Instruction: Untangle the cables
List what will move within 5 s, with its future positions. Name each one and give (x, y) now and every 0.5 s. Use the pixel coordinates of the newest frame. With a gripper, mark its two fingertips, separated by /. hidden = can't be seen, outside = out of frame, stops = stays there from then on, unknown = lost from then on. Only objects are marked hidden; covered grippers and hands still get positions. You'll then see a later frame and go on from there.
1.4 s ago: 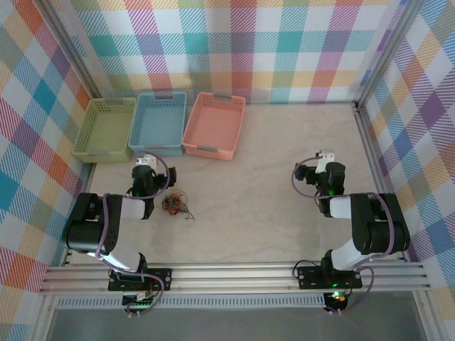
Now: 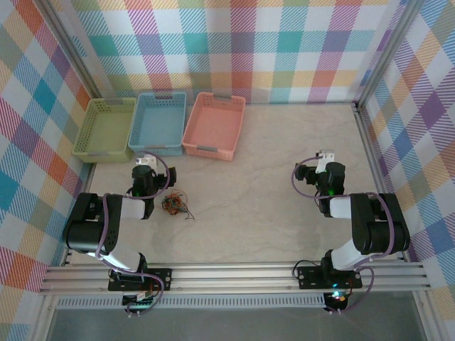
green plastic basket: (106, 130) (106, 130) (106, 130) (106, 130) (106, 130) (106, 130) (106, 130) (109, 131) (123, 132) (145, 132) (167, 132)
blue plastic basket: (159, 124) (159, 124) (159, 124) (159, 124) (159, 124) (159, 124) (159, 124) (161, 124) (175, 125) (197, 125) (218, 125)
pink plastic basket: (214, 126) (214, 126) (214, 126) (214, 126) (214, 126) (214, 126) (214, 126) (215, 126) (227, 125) (248, 123) (269, 121)
robot's left gripper: (146, 170)/(169, 168) (146, 170)/(169, 168) (135, 150)/(160, 144) (135, 127)/(157, 116) (121, 126)/(140, 115) (123, 122)/(140, 112) (127, 128)/(143, 119) (131, 129)/(144, 121) (147, 134)/(156, 129) (174, 139)/(179, 138) (195, 133)/(197, 133)

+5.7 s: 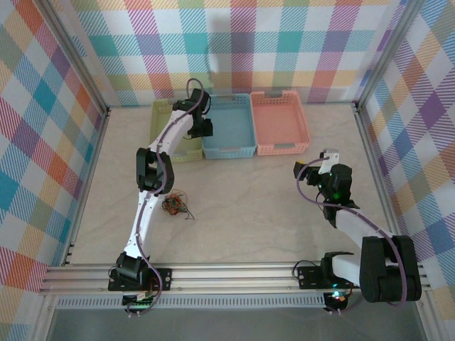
orange cable: (173, 203) (173, 203) (173, 203) (174, 204) (187, 207) (232, 213) (241, 211) stops
green cable: (176, 204) (176, 204) (176, 204) (176, 204) (188, 208) (233, 215) (241, 213) stops
black cable: (178, 206) (178, 206) (178, 206) (179, 207) (192, 211) (235, 221) (243, 219) stops
robot's left gripper: (201, 135)/(209, 134) (190, 126)/(207, 125) (161, 155)/(180, 149) (151, 197)/(170, 185) (176, 207)/(190, 197) (230, 210)/(243, 208) (231, 201)/(252, 199) (206, 191)/(226, 191) (214, 205)/(231, 205) (220, 211)/(234, 210) (224, 210)/(238, 208)
robot's right gripper: (299, 161)/(322, 162) (299, 161)/(323, 162) (306, 158)/(330, 161) (306, 155)/(329, 159) (305, 157)/(327, 161) (305, 157)/(327, 161) (304, 158)/(326, 161) (304, 155)/(322, 160) (283, 170)/(291, 178) (260, 192)/(266, 199) (255, 196)/(261, 202)

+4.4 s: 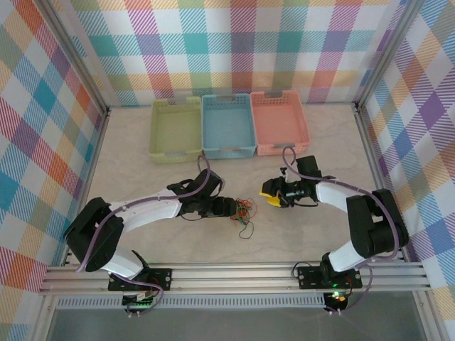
orange cable: (243, 210) (243, 210) (243, 210) (242, 210) (239, 209) (232, 206) (233, 201) (233, 199) (232, 197) (229, 194) (224, 184)
green cable: (242, 212) (242, 212) (242, 212) (241, 211) (235, 210) (227, 205) (229, 199) (229, 197) (228, 195) (226, 193) (224, 184)
black cable: (243, 218) (243, 218) (243, 218) (242, 217) (234, 215) (223, 210) (224, 200) (224, 195) (222, 193) (220, 191) (222, 184)
robot's left gripper: (219, 211)/(234, 210) (223, 210)/(237, 209) (226, 209)/(237, 208) (229, 206)/(229, 206) (221, 195)/(222, 195) (220, 187)/(220, 187) (226, 180)/(226, 180) (230, 177)/(231, 177) (231, 178)/(231, 178) (231, 171)/(231, 171) (226, 156)/(226, 156)
robot's right gripper: (260, 192)/(267, 199) (255, 195)/(261, 201) (253, 199)/(259, 205) (253, 199)/(260, 205) (254, 193)/(260, 197) (247, 177)/(252, 180) (237, 175)/(242, 175) (226, 187)/(230, 179) (224, 186)/(225, 182) stops

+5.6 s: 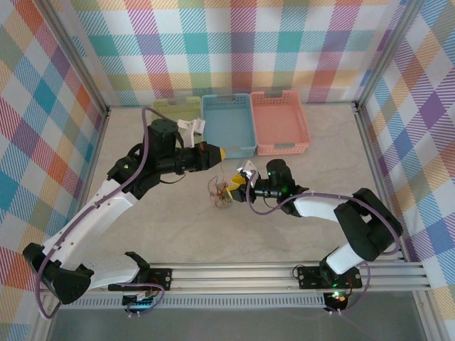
orange cable: (220, 192) (231, 217) (231, 217) (231, 217) (231, 214) (230, 203) (231, 203) (232, 197) (232, 191) (224, 187) (216, 182)
green cable: (223, 194) (236, 218) (236, 218) (236, 218) (235, 215) (231, 204) (232, 203) (233, 202) stops
black cable: (220, 192) (234, 215) (234, 215) (234, 216) (233, 214) (230, 204) stops
robot's left gripper: (225, 155)/(225, 155) (232, 166)/(232, 166) (228, 163)/(228, 163) (231, 160)/(231, 160) (235, 163)/(235, 163) (235, 154)/(235, 154) (246, 160)/(246, 160) (248, 143)/(248, 143) (239, 122)/(239, 122) (210, 117)/(210, 117) (179, 124)/(180, 124)
robot's right gripper: (227, 189)/(231, 181) (229, 190)/(234, 177) (234, 185)/(241, 173) (230, 193)/(236, 179) (223, 199)/(227, 186) (223, 196)/(225, 189) (223, 196)/(225, 189) stops

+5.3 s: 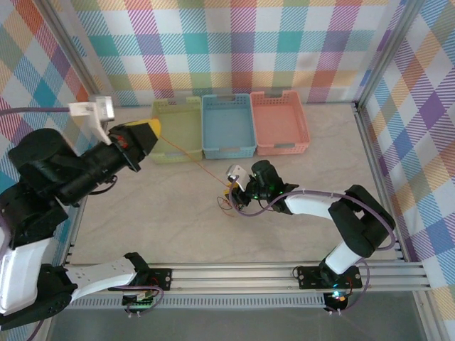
orange cable: (212, 180) (215, 193) (219, 206) (215, 206) (219, 199) (224, 191) (226, 185) (228, 185) (232, 188) (236, 192) (240, 194)
black cable: (232, 201) (234, 200) (236, 199) (236, 198) (230, 197) (224, 197) (223, 197) (224, 196) (230, 195) (236, 194) (241, 195)
robot's left gripper: (159, 122)/(160, 122) (158, 129)/(158, 130) (177, 183)/(177, 183) (162, 187)/(163, 187) (178, 161)/(178, 161) (211, 132)/(211, 132) (223, 120)/(223, 120) (229, 123)/(230, 123) (234, 122)/(234, 122) (201, 142)/(220, 135) (222, 167)/(236, 170)
robot's right gripper: (225, 193)/(228, 186) (227, 190)/(231, 184) (232, 187)/(235, 182) (234, 184)/(236, 182) (233, 185)/(238, 180) (224, 197)/(229, 184) (222, 202)/(225, 189) (221, 197)/(224, 187) (222, 191)/(222, 191) (241, 175)/(241, 175) (250, 166)/(251, 166)

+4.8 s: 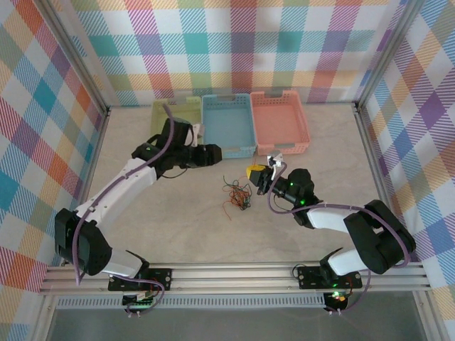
orange cable: (238, 194) (244, 191) (251, 184) (251, 184) (252, 184) (255, 182) (259, 178) (263, 175) (267, 171) (273, 166) (279, 162)
green cable: (242, 197) (244, 198) (249, 195) (249, 195) (250, 195) (251, 193) (255, 187) (258, 182) (259, 178) (258, 177) (257, 175)
black cable: (240, 194) (244, 197) (249, 197) (249, 197) (249, 196) (251, 194) (254, 188) (257, 182) (258, 179) stops
robot's left gripper: (206, 158)/(221, 156) (236, 172)/(248, 181) (244, 171)/(253, 181) (247, 173)/(255, 185) (257, 166)/(263, 179) (263, 164)/(267, 170) (263, 159)/(267, 164) (262, 164)/(264, 167) (262, 162)/(264, 164) stops
robot's right gripper: (248, 168)/(248, 168) (253, 165)/(254, 165) (256, 164)/(256, 163) (257, 164)/(257, 164) (259, 162)/(259, 162) (260, 162)/(260, 162) (261, 159)/(261, 159) (261, 161)/(261, 161) (264, 156)/(264, 156) (272, 154)/(272, 154) (277, 150)/(277, 150)

